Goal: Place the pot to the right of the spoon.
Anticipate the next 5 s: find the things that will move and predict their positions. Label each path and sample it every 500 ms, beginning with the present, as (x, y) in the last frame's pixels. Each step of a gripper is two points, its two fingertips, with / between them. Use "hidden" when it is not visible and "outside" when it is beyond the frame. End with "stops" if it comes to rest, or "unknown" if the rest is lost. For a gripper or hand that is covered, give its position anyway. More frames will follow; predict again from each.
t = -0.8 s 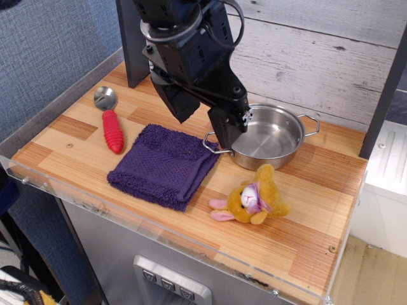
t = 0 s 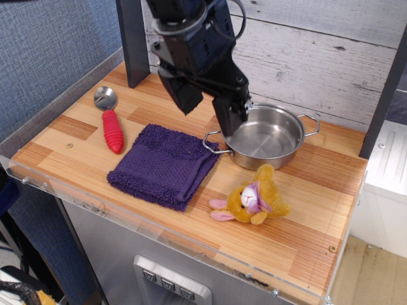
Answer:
steel pot: (263, 136) (263, 136) (263, 136) (263, 136) (263, 136) (269, 141) (271, 143) (275, 126) (240, 98) (194, 74) (168, 68)
black robot gripper: (187, 114)/(228, 135) (192, 114)/(231, 133) (197, 114)/(233, 131) (202, 114)/(236, 129) (215, 125)/(240, 137) (228, 139)/(237, 145) (232, 135)/(240, 141) (235, 117)/(243, 122) (200, 92)/(208, 97) (155, 71)/(164, 76) (132, 66)/(140, 71)

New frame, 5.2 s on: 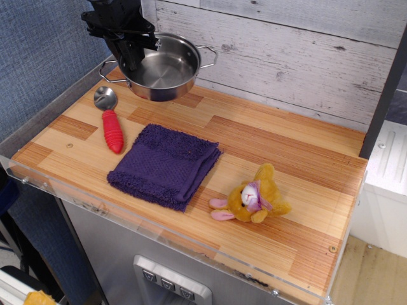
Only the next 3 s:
steel pot: (160, 67) (153, 82) (152, 96) (152, 103) (150, 107) stops
black robot gripper: (125, 65)/(132, 71) (121, 79)/(128, 85) (120, 94)/(128, 99) (120, 102)/(127, 107) (117, 107)/(123, 112) (104, 105)/(131, 109) (97, 83)/(134, 90)

